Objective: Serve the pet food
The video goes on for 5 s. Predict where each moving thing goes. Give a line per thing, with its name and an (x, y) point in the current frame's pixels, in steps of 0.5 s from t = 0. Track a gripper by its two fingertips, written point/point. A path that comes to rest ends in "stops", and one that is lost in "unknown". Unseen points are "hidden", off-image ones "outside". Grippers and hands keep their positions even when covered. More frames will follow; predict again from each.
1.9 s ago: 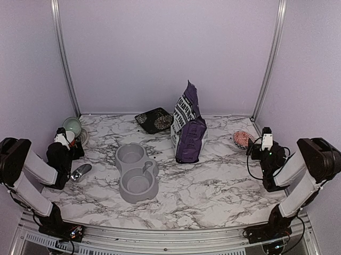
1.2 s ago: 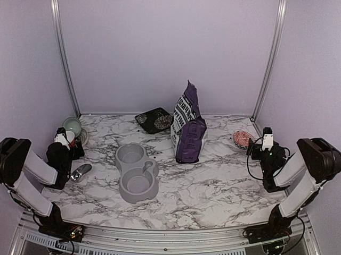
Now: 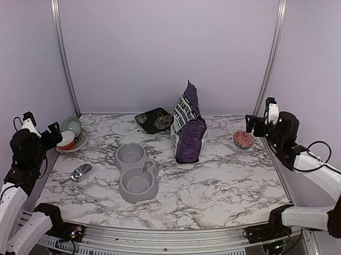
purple and white pet food bag: (189, 127) (189, 127) (189, 127) (189, 127) (189, 127) (188, 127) (187, 131) (188, 137) stops
robot's left gripper: (40, 133)/(58, 124) (53, 148)/(71, 141) (58, 153)/(75, 147) (61, 156)/(78, 149) (60, 156)/(78, 149) (59, 155)/(77, 148) stops
robot's right gripper: (246, 117)/(265, 118) (240, 106)/(257, 108) (211, 97)/(230, 98) (187, 107)/(208, 105) (185, 116)/(204, 113) (191, 115)/(193, 114) (194, 117)/(194, 117) (196, 126)/(202, 124) (195, 108)/(208, 107) (192, 115)/(204, 116) (200, 123)/(200, 123)

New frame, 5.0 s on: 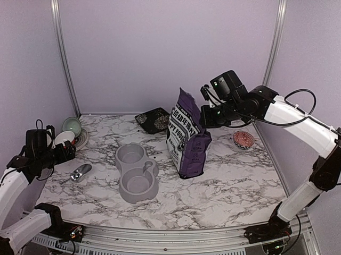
purple and white pet food bag: (188, 137) (189, 143) (191, 146) stops
robot's left gripper: (57, 155)/(75, 148) (65, 148)/(79, 141) (98, 129)/(110, 122) (130, 128)/(143, 122) (145, 126)/(158, 120) (152, 124)/(165, 117) (172, 121)/(185, 113) (183, 117)/(196, 109) (190, 116)/(201, 110) (195, 115)/(200, 113) (194, 117)/(201, 114)
robot's right gripper: (199, 123)/(199, 123) (203, 133)/(203, 133) (196, 112)/(208, 113) (197, 103)/(202, 104) (197, 107)/(198, 107) (199, 108)/(199, 108) (199, 109)/(201, 111) (203, 111)/(204, 112) (202, 114)/(202, 114) (202, 117)/(202, 117) (204, 118)/(204, 118)

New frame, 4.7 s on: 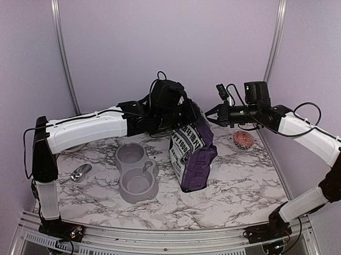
purple and white pet food bag: (192, 148) (192, 148) (192, 148) (192, 148) (192, 148) (187, 153) (184, 156) stops
robot's left gripper: (196, 114)/(198, 113) (195, 117)/(202, 114) (169, 138)/(179, 136) (169, 160)/(179, 160) (173, 161)/(183, 161) (160, 164)/(171, 165) (161, 143)/(173, 143) (160, 121)/(173, 119) (156, 126)/(169, 125) stops
robot's right gripper: (202, 117)/(202, 117) (206, 119)/(207, 120) (213, 136)/(217, 136) (207, 144)/(212, 146) (204, 148)/(208, 150) (197, 161)/(201, 163) (207, 120)/(212, 122) (199, 111)/(206, 114) (195, 116)/(200, 117) (195, 117)/(199, 118) (193, 114)/(197, 115)

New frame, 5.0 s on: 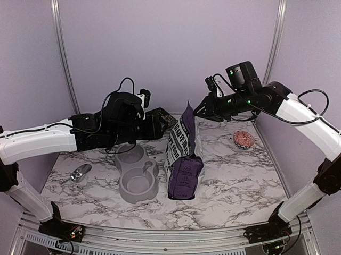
robot's left gripper: (154, 126)/(167, 125) (154, 127)/(167, 126) (154, 127)/(167, 126) (154, 128)/(167, 127) (156, 129)/(169, 128) (160, 125)/(172, 124) (160, 126)/(173, 125) (160, 128)/(172, 127) (160, 128)/(172, 127) (165, 126)/(177, 125) (177, 125)/(190, 124)
robot's right gripper: (193, 114)/(197, 115) (195, 115)/(198, 116) (194, 116)/(197, 116) (195, 116)/(198, 117) (195, 120)/(198, 121) (195, 120)/(199, 121) (195, 113)/(199, 115) (194, 117)/(196, 118) (197, 119)/(198, 120) stops

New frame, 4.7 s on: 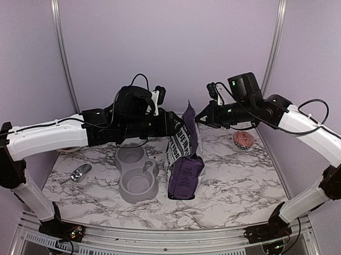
robot's left gripper: (171, 125)/(183, 123) (183, 124)/(195, 122) (186, 124)/(196, 122) (188, 122)/(193, 121) (188, 122)/(193, 121) (190, 121)/(196, 120) (183, 129)/(188, 129) (178, 127)/(187, 128) (184, 113)/(195, 113) (186, 118)/(197, 118) (184, 118)/(194, 118)

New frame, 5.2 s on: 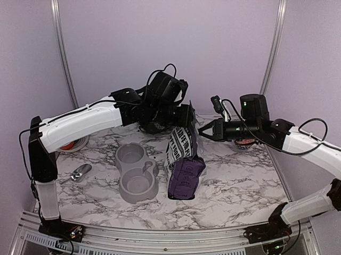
robot's left gripper: (182, 117)/(191, 118) (187, 119)/(196, 119) (191, 120)/(196, 120) (191, 120)/(196, 120) (192, 120)/(196, 120) (192, 121)/(196, 121) (196, 123)/(199, 123) (199, 125)/(199, 125) (196, 126)/(196, 126) (193, 126)/(193, 126) (173, 131)/(173, 131)
robot's right gripper: (198, 132)/(198, 132) (200, 135)/(201, 135) (203, 117)/(207, 118) (197, 123)/(201, 125) (197, 123)/(200, 124) (197, 124)/(197, 124) (199, 125)/(199, 125) (202, 127)/(202, 127) (203, 128)/(203, 128) (202, 129)/(202, 129) (207, 128)/(207, 128)

